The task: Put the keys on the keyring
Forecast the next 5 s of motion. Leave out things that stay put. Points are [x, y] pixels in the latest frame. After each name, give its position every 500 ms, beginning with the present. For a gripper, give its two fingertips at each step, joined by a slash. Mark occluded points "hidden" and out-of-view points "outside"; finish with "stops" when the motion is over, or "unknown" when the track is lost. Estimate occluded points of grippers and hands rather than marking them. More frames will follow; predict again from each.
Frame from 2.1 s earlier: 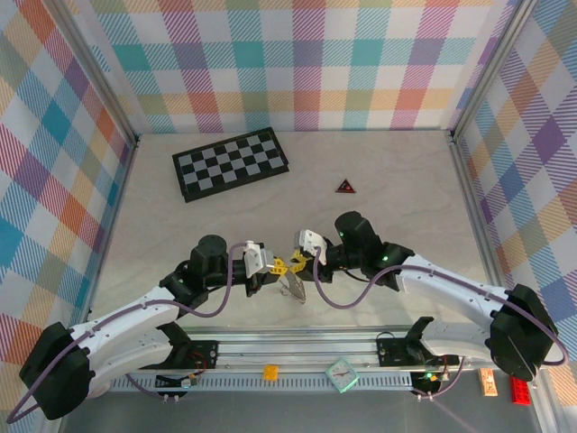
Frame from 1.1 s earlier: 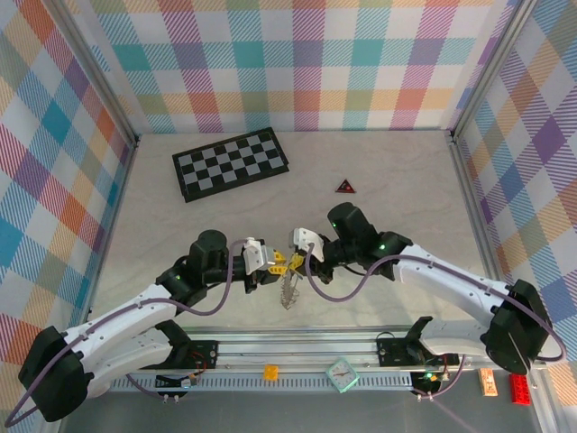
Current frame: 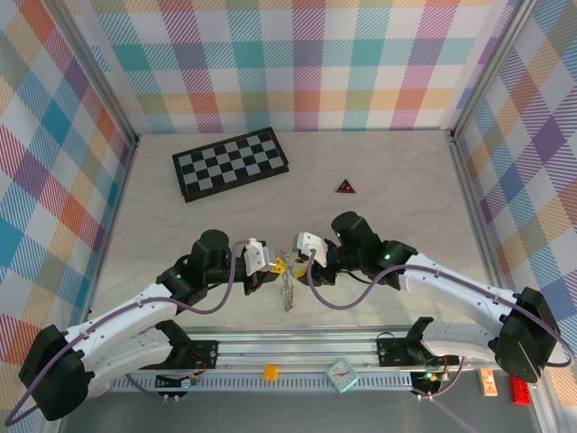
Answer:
large metal keyring plate: [288, 280] [289, 281] [291, 282] [292, 282] [292, 278] [292, 274] [293, 275] [293, 277] [294, 276] [295, 273] [295, 269]
robot's left gripper: [286, 268]/[286, 268] [286, 267]/[286, 268] [287, 267]/[287, 267] [288, 266]/[288, 266] [289, 264]/[289, 264] [289, 266]/[289, 266] [291, 264]/[291, 264] [291, 263]/[291, 263] [290, 262]/[290, 262] [289, 264]/[289, 264] [283, 252]/[286, 265]
robot's right gripper: [295, 274]/[296, 262] [293, 269]/[294, 266] [293, 268]/[293, 268] [294, 273]/[295, 266] [294, 274]/[295, 265] [303, 274]/[305, 263] [294, 276]/[296, 265] [293, 269]/[294, 263] [298, 265]/[298, 265] [298, 262]/[298, 262] [302, 256]/[302, 256]

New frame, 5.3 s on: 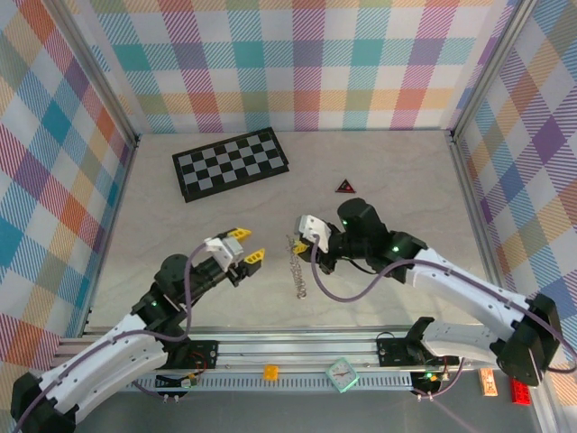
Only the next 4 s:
large metal keyring plate: [296, 267] [266, 270] [265, 257] [291, 250] [302, 250] stops
robot's left gripper: [252, 234]/[264, 249] [187, 225]/[213, 230] [182, 226]/[210, 227] [177, 227]/[205, 225] [177, 228]/[206, 226] [174, 227]/[209, 224] [172, 226]/[204, 221] [182, 222]/[212, 220] [178, 213]/[209, 209]
robot's right gripper: [294, 250]/[294, 250] [255, 253]/[255, 253] [293, 254]/[293, 254] [319, 259]/[319, 259] [341, 253]/[343, 247] [357, 223]/[375, 210] [377, 225]/[398, 221] [382, 207]/[404, 205] [380, 208]/[405, 206]

